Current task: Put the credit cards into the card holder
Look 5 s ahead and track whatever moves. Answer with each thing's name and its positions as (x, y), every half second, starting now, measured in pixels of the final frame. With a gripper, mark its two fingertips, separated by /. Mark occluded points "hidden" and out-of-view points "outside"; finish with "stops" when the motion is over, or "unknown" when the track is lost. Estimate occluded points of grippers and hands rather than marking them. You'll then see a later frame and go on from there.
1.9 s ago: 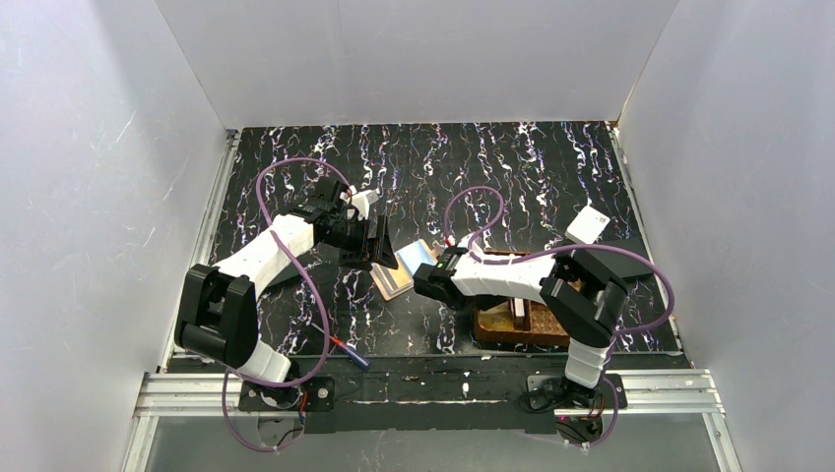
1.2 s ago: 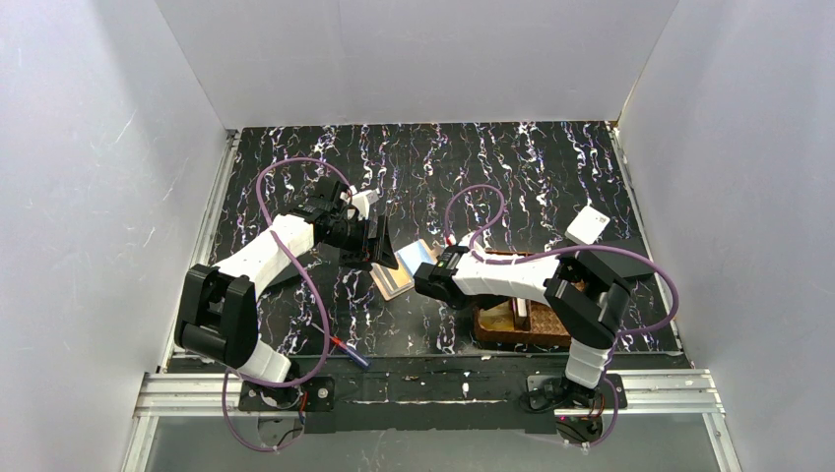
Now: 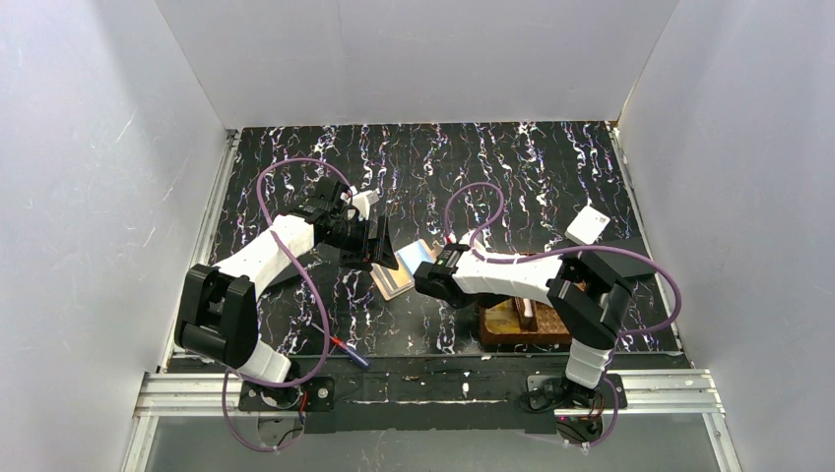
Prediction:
orange credit card: (502, 313) (518, 305) (518, 301) (518, 297) (522, 291) (522, 273) (460, 236) (411, 202) (400, 204) (385, 232) (389, 260)
robot's left gripper: (373, 269)/(398, 267) (373, 269)/(398, 267) (374, 271)/(399, 270) (374, 272)/(399, 271) (375, 273)/(400, 271) (375, 273)/(400, 271) (393, 240)/(409, 229) (395, 215)/(402, 202) (402, 205)/(402, 205) (382, 243)/(383, 242) (390, 261)/(391, 261)
robot's right gripper: (517, 291)/(517, 291) (514, 291)/(514, 291) (521, 291)/(521, 291) (518, 289)/(518, 289) (528, 285)/(528, 285) (536, 275)/(536, 275) (460, 224)/(460, 224) (422, 192)/(422, 192) (415, 196)/(415, 196) (418, 231)/(429, 230) (421, 259)/(422, 259)

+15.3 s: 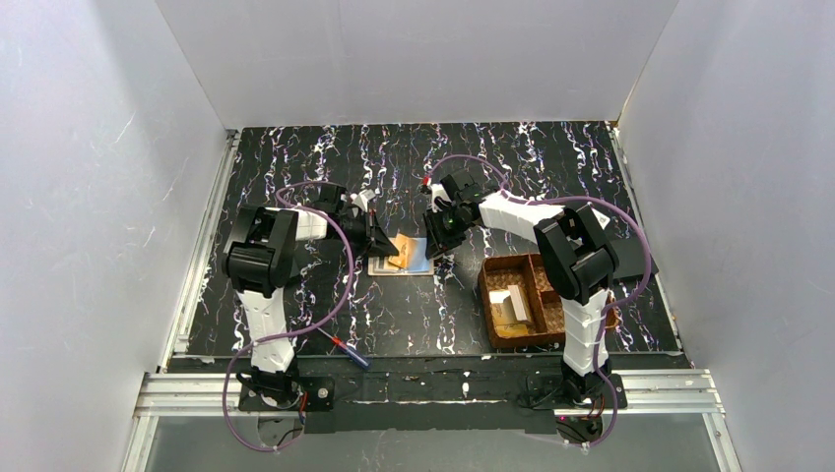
robot's left gripper: (399, 254)/(399, 254) (401, 265)/(408, 259) (394, 267)/(404, 261) (397, 265)/(400, 264) (391, 269)/(406, 260) (386, 267)/(397, 262) (384, 265)/(392, 262) (389, 263)/(390, 263) (390, 263)/(390, 263) (393, 264)/(397, 261) (381, 260)/(397, 252)
robot's right gripper: (426, 256)/(432, 255) (427, 256)/(436, 253) (421, 253)/(431, 250) (416, 269)/(416, 269) (416, 271)/(416, 271) (416, 271)/(416, 271) (416, 271)/(416, 271) (416, 271)/(416, 271) (416, 271)/(416, 271) (418, 270)/(418, 270) (427, 259)/(432, 258)

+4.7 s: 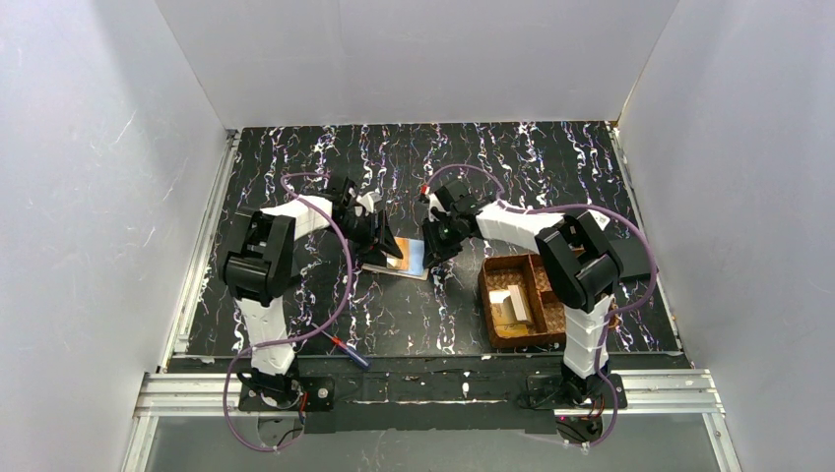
orange credit card: (398, 254) (397, 254) (400, 255) (412, 254) stops
robot's left gripper: (389, 264)/(401, 257) (376, 255)/(394, 249) (389, 252)/(407, 248) (403, 251)/(420, 246) (408, 252)/(417, 249) (407, 255)/(409, 254) (406, 255)/(409, 255) (407, 242)/(411, 241) (406, 251)/(408, 251) (404, 259)/(405, 259) (403, 260)/(404, 259)
robot's right gripper: (425, 265)/(427, 264) (426, 257)/(432, 256) (426, 257)/(431, 256) (429, 251)/(434, 251) (437, 245)/(443, 246) (429, 240)/(433, 241) (430, 251)/(435, 253) (431, 254)/(436, 256) (429, 255)/(434, 257) stops

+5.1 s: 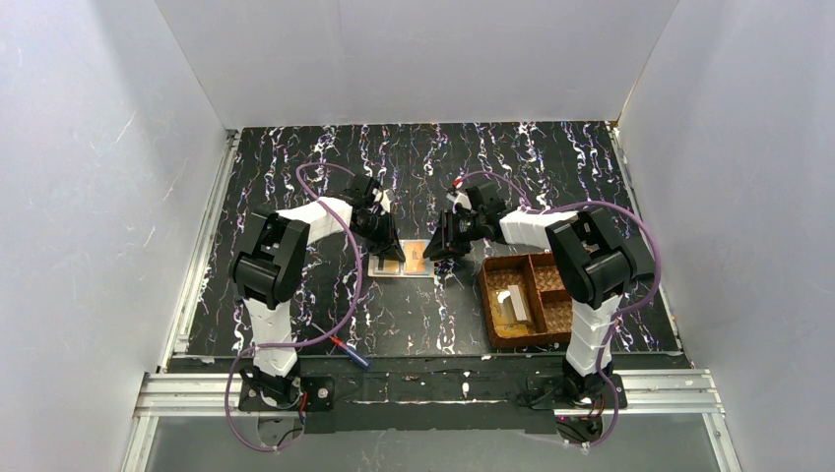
orange credit card: (414, 257) (414, 257) (415, 257) (415, 257) (415, 257) (414, 256) (409, 256) (401, 257) (388, 259) (387, 259) (393, 264)
robot's left gripper: (403, 260)/(404, 259) (403, 259)/(405, 258) (407, 257)/(408, 257) (404, 262)/(405, 262) (404, 262)/(405, 262) (404, 262)/(405, 262) (405, 263)/(406, 262) (398, 265)/(401, 264) (377, 252)/(384, 248) (376, 266)/(383, 263) (378, 256)/(398, 250)
robot's right gripper: (424, 255)/(429, 257) (423, 256)/(429, 258) (423, 258)/(428, 260) (422, 256)/(428, 258) (421, 259)/(427, 261) (419, 259)/(424, 262) (407, 252)/(411, 257) (406, 254)/(410, 258) (391, 257)/(398, 260) (394, 263)/(403, 265) (456, 246)/(481, 239)

